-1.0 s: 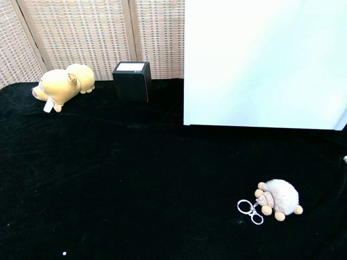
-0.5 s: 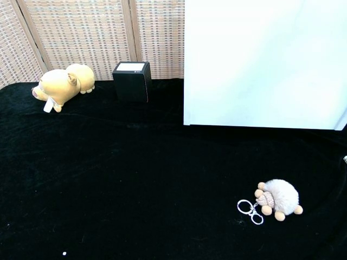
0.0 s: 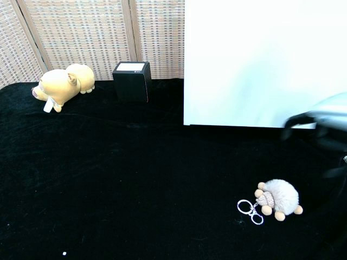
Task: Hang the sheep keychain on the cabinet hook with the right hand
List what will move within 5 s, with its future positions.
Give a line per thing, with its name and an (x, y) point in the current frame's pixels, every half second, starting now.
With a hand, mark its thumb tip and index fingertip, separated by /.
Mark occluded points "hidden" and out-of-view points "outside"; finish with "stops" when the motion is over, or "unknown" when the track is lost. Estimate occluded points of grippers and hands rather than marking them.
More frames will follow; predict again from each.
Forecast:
fluffy sheep keychain: (277, 201) (277, 201) (277, 201) (277, 201) (277, 201) (276, 201) (275, 200) (261, 197) (222, 170) (240, 108) (281, 41)
five-fingered robot hand: (324, 175)/(284, 138) (258, 190)/(245, 180) (247, 201)/(238, 192) (241, 205)/(233, 196) (241, 205)/(235, 199) (239, 204)/(236, 200) (237, 202)/(235, 198) (232, 184)/(230, 180) (234, 133)/(233, 127) (262, 58)/(262, 51) outside

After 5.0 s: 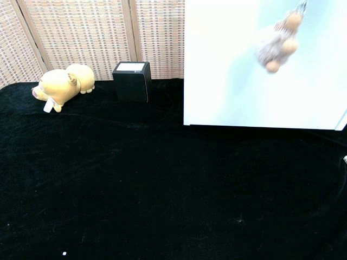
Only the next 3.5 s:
fluffy sheep keychain: (281, 41) (296, 37) (300, 34) (300, 30) (301, 31) (298, 38) (296, 44) (296, 44)

